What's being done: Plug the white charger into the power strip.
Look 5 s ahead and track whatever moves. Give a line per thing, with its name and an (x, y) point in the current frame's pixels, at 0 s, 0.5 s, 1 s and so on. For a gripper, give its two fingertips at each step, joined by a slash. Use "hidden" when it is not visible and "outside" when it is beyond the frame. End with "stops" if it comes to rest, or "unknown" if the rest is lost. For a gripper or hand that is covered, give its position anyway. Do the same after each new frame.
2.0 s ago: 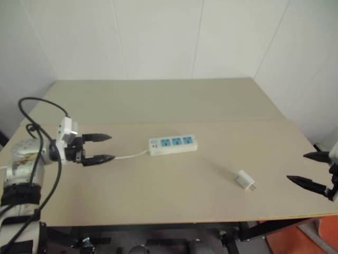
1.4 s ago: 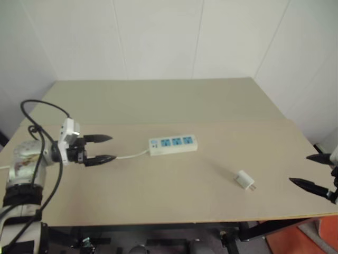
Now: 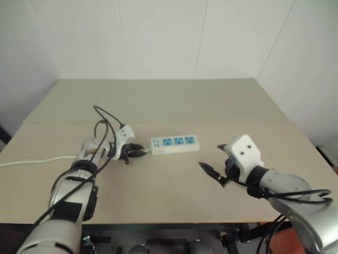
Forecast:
white power strip with blue sockets: (175, 145) (175, 144) (176, 156) (175, 159) (175, 159) (176, 159) (176, 159) (176, 159) (177, 161) (179, 165) (182, 172)
left gripper: (144, 148)/(147, 153) (146, 152)/(148, 155) (147, 169)/(149, 173) (146, 165)/(151, 182) (148, 137)/(158, 153) (151, 149)/(160, 167) (155, 151)/(163, 169) (157, 153)/(166, 170) (158, 155)/(166, 172) (159, 159)/(166, 177) (162, 164)/(167, 182)
right gripper: (217, 146)/(199, 162) (217, 149)/(199, 164) (217, 153)/(199, 168) (217, 153)/(200, 168) (218, 153)/(200, 167) (219, 151)/(201, 165) (217, 152)/(200, 167) (214, 154)/(197, 169) (215, 155)/(198, 171) (225, 153)/(208, 170) (240, 150)/(223, 165)

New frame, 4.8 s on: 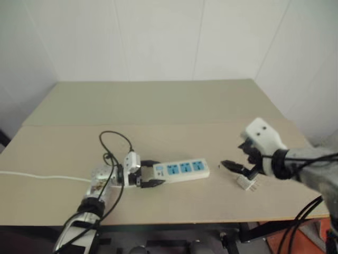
white power strip with blue sockets: (181, 171) (184, 173) (186, 176) (187, 177) (187, 178) (187, 179) (181, 181) (177, 182) (175, 183) stops
white charger: (245, 180) (247, 181) (249, 183) (250, 183) (250, 183) (237, 158) (194, 145) (172, 154) (165, 165) (165, 169) (164, 169)
left gripper: (161, 163)/(166, 180) (163, 165)/(168, 184) (165, 167)/(170, 187) (166, 169)/(171, 189) (166, 170)/(171, 189) (166, 169)/(170, 189) (161, 170)/(162, 189) (157, 170)/(158, 190) (155, 170)/(155, 190) stops
right gripper: (238, 147)/(220, 162) (243, 156)/(227, 171) (249, 164)/(235, 180) (249, 167)/(235, 183) (246, 170)/(237, 182) (230, 148)/(224, 159) (192, 135)/(188, 144) (172, 145)/(168, 152) (165, 156)/(161, 164) (164, 161)/(161, 169) (163, 161)/(160, 170)

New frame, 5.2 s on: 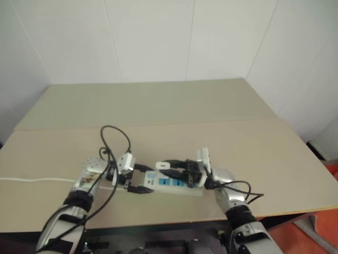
white charger: (163, 170) (165, 170) (163, 173) (161, 173) (161, 174) (162, 175) (161, 176) (163, 176) (165, 175) (166, 175) (168, 174)
left gripper: (154, 170)/(154, 190) (155, 171)/(154, 191) (154, 171)/(154, 192) (152, 173)/(153, 193) (152, 173)/(152, 193) (152, 174)/(152, 194) (151, 176)/(151, 195) (152, 176)/(153, 195) (135, 173)/(133, 195) (118, 171)/(113, 195) (105, 170)/(99, 196)
right gripper: (162, 162)/(159, 170) (164, 162)/(161, 171) (162, 165)/(159, 174) (160, 165)/(157, 174) (160, 167)/(158, 176) (161, 168)/(158, 177) (160, 169)/(157, 178) (163, 162)/(160, 184) (192, 162)/(190, 185) (221, 161)/(220, 186) (246, 162)/(247, 188)

